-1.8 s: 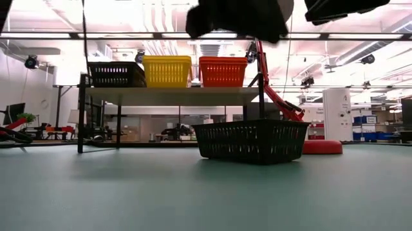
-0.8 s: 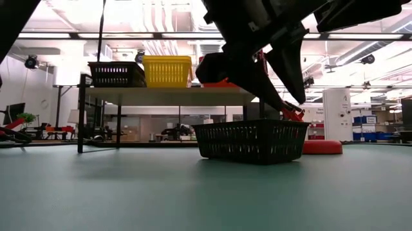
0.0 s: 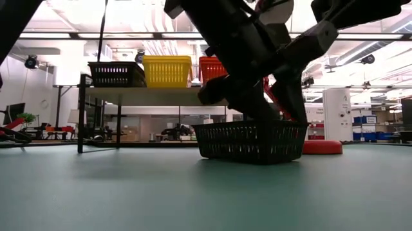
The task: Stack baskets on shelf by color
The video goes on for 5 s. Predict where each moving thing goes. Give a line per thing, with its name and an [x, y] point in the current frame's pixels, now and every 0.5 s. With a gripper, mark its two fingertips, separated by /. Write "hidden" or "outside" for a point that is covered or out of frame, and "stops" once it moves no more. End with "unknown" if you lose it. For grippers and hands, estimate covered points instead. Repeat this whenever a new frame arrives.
black slotted plastic basket: [251, 141] [249, 141] [250, 104] [184, 41] [139, 16] [122, 24] [119, 38] [119, 46] [120, 51] [120, 55] [119, 57]
robot's left gripper: [279, 125]/[299, 121] [285, 131]/[286, 131] [267, 78]/[267, 77] [163, 4]/[162, 3] outside [115, 11]/[115, 11] [115, 28]/[115, 28] [116, 36]/[116, 36] [115, 39]/[115, 39] [117, 44]/[117, 44] [118, 44]/[118, 44]
robot's right gripper: [324, 35]/[318, 37] [327, 41]/[321, 43] [332, 51]/[326, 52] [349, 48]/[341, 50] [347, 46]/[339, 48] [344, 40]/[335, 42] stops

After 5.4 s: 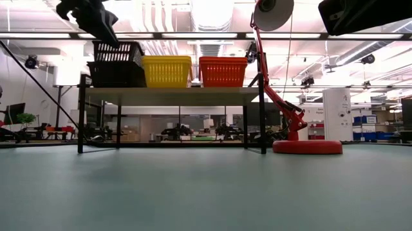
black slotted plastic basket: [118, 58] [117, 62] [117, 62] [117, 63] [117, 67] [117, 73] stops
robot's left gripper: [119, 46]/[117, 46] [125, 40]/[123, 39] [131, 36]/[130, 35] [133, 45]/[132, 45] [133, 47]/[132, 46] [132, 53]/[131, 53] [148, 25]/[146, 23] [140, 20]/[135, 17] [123, 22]/[123, 22] [109, 28]/[109, 28] [97, 30]/[97, 30]
robot's right gripper: [343, 38]/[334, 40] [343, 38]/[334, 40] [343, 37]/[335, 39] [343, 37]/[335, 39] [343, 37]/[335, 39] [343, 37]/[335, 39] [344, 41]/[336, 43] [329, 44]/[321, 45] [311, 54]/[306, 54] [331, 42]/[325, 42] [344, 38]/[339, 38]

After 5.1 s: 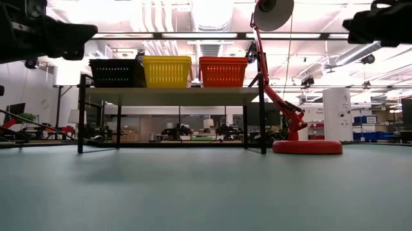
robot's left gripper: [97, 34]/[97, 34] [98, 38]/[98, 38] [100, 47]/[100, 47] [101, 51]/[101, 51] [102, 57]/[102, 57] [102, 60]/[102, 60] stops
robot's right gripper: [344, 40]/[339, 40] [340, 63]/[335, 63] [341, 66]/[335, 68] stops

